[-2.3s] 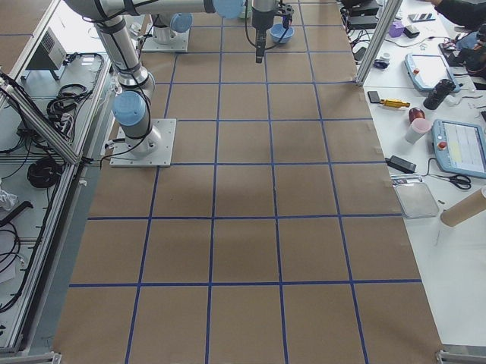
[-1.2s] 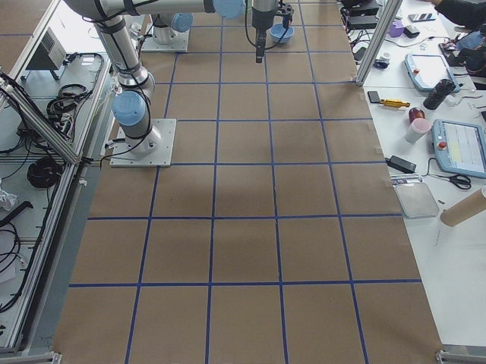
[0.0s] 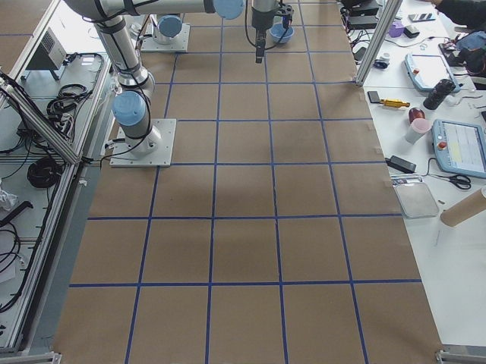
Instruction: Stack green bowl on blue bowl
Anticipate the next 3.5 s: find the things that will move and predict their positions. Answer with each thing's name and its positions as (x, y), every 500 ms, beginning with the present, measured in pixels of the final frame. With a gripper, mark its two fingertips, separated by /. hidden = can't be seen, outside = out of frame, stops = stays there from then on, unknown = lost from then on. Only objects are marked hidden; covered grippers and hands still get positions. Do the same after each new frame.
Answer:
right gripper: outside outside (284, 20)/(285, 19) (283, 27)/(284, 25) (283, 23)/(284, 18) (283, 9)/(284, 4) outside outside

